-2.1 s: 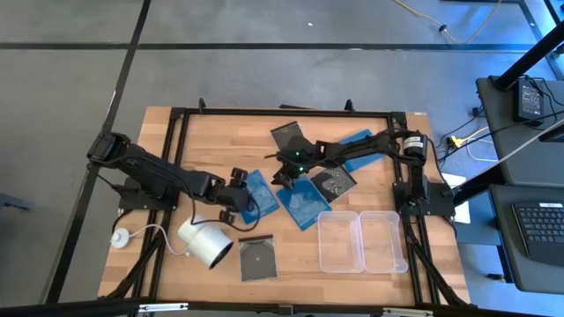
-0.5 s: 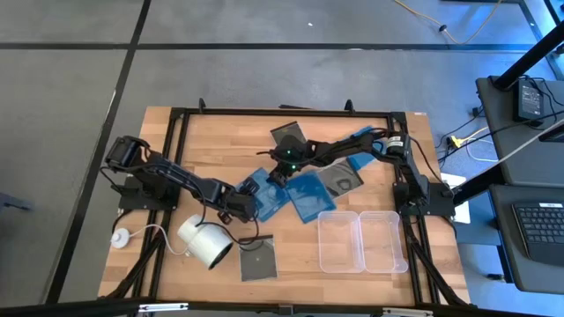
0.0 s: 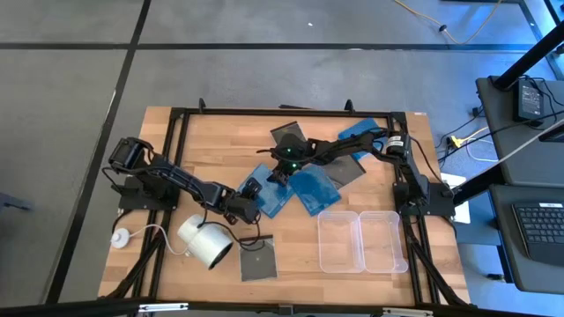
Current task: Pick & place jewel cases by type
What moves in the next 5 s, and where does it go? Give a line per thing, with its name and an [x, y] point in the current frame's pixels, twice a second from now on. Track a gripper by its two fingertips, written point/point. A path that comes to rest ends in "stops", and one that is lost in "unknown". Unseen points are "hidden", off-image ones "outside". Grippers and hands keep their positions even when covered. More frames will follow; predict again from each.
blue plastic disc case: [267, 191] [271, 191] [273, 188] [273, 185] [272, 175] [284, 164] [316, 163] [342, 187] [365, 217] [384, 240] [385, 241]
robot's left gripper: [260, 191]/[255, 198] [260, 191]/[256, 196] [259, 192]/[257, 196] [259, 189]/[257, 194] [254, 193]/[252, 198] [252, 170]/[253, 175] [253, 156]/[255, 162] [252, 148]/[254, 154] [250, 141]/[252, 146] stops
robot's right gripper: [268, 187]/[271, 182] [268, 194]/[269, 190] [268, 190]/[268, 189] [268, 183]/[268, 182] [268, 179]/[268, 179] [278, 160]/[278, 159] [312, 159]/[312, 158] [353, 197]/[355, 196] [382, 234]/[383, 233] [378, 236]/[380, 236] [374, 238]/[377, 238]

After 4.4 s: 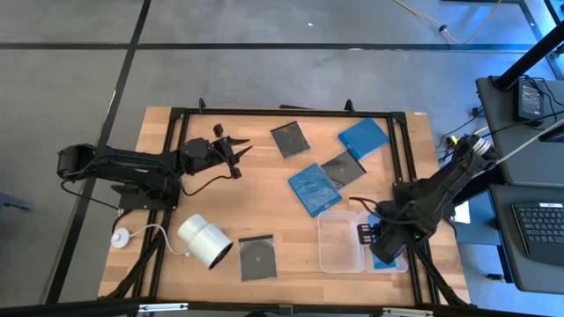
robot's left gripper: [251, 140]/[253, 146] [251, 141]/[253, 146] [251, 141]/[253, 146] [251, 141]/[253, 146] [251, 141]/[253, 146] [251, 141]/[253, 146] [251, 141]/[253, 147] [253, 144]/[255, 150] [261, 148]/[264, 160] [275, 157]/[276, 170] [295, 177]/[292, 187]
robot's right gripper: [379, 236]/[381, 236] [374, 238]/[376, 238] [375, 236]/[383, 236] [386, 239]/[395, 238] [391, 234]/[401, 234] [407, 234]/[418, 233] [372, 193]/[380, 188] [368, 179]/[376, 174] [353, 176]/[360, 170] [331, 179]/[335, 174] [327, 176]/[332, 172]

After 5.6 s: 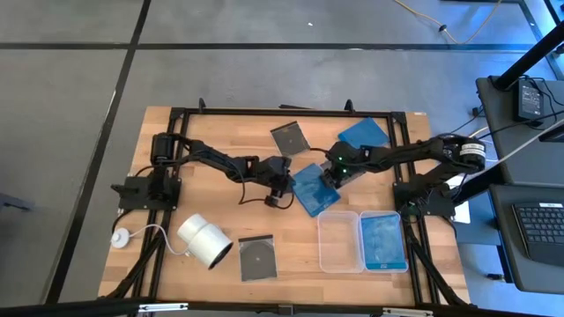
blue plastic disc case: [313, 189] [312, 190] [314, 193] [316, 193] [315, 192] [314, 191] [314, 190] [316, 187] [319, 184] [321, 181] [330, 181]
robot's left gripper: [295, 182]/[292, 190] [293, 183]/[291, 190] [295, 188]/[293, 194] [296, 188]/[295, 193] [297, 187]/[295, 193] [297, 188]/[295, 194] [297, 190]/[295, 195] [299, 182]/[298, 188] [299, 183]/[297, 189] [289, 183]/[287, 188] [286, 164]/[286, 170]
robot's right gripper: [321, 179]/[326, 175] [321, 180]/[325, 177] [322, 185]/[326, 183] [318, 184]/[323, 181] [317, 183]/[321, 180] [316, 184]/[320, 181] [313, 184]/[316, 180] [313, 188]/[315, 184] [316, 186]/[317, 185] [314, 185]/[315, 184] [319, 172]/[320, 171]

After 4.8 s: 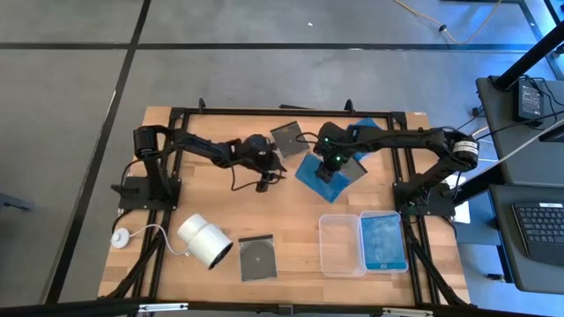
blue plastic disc case: [323, 179] [341, 185] [367, 212] [386, 231] [386, 238] stops
robot's right gripper: [317, 177]/[318, 176] [331, 178]/[332, 177] [365, 209]/[366, 209] [379, 230]/[380, 230] [385, 232]/[387, 232] [383, 235]/[386, 234] [392, 235]/[402, 232] [378, 210]/[387, 205] [368, 184]/[377, 178] [344, 182]/[350, 174] [329, 177]/[332, 168]

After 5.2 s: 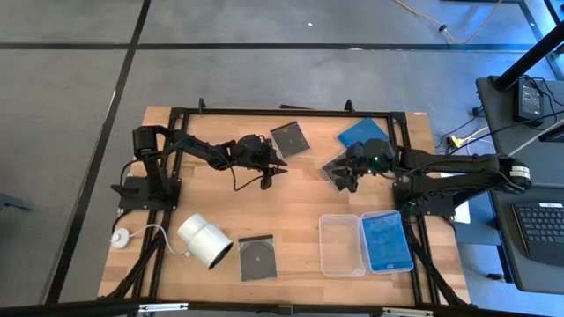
black CD jewel case: [344, 171] [344, 171] [344, 171] [344, 171] [343, 171] [329, 173] [313, 176] [308, 179] stops
robot's left gripper: [287, 165]/[287, 171] [287, 165]/[287, 171] [287, 165]/[287, 171] [287, 166]/[288, 171] [288, 170]/[288, 175] [288, 170]/[288, 175] [288, 170]/[288, 176] [284, 173]/[284, 178] [284, 173]/[284, 179] [283, 171]/[283, 184] [281, 172]/[282, 185]
robot's right gripper: [332, 172]/[334, 164] [349, 171]/[354, 165] [353, 166]/[359, 160] [366, 171]/[372, 164] [357, 173]/[360, 165] [340, 174]/[343, 166] [322, 181]/[324, 173] [316, 181]/[317, 172] [326, 183]/[327, 174] [330, 185]/[331, 176] [331, 186]/[332, 177]

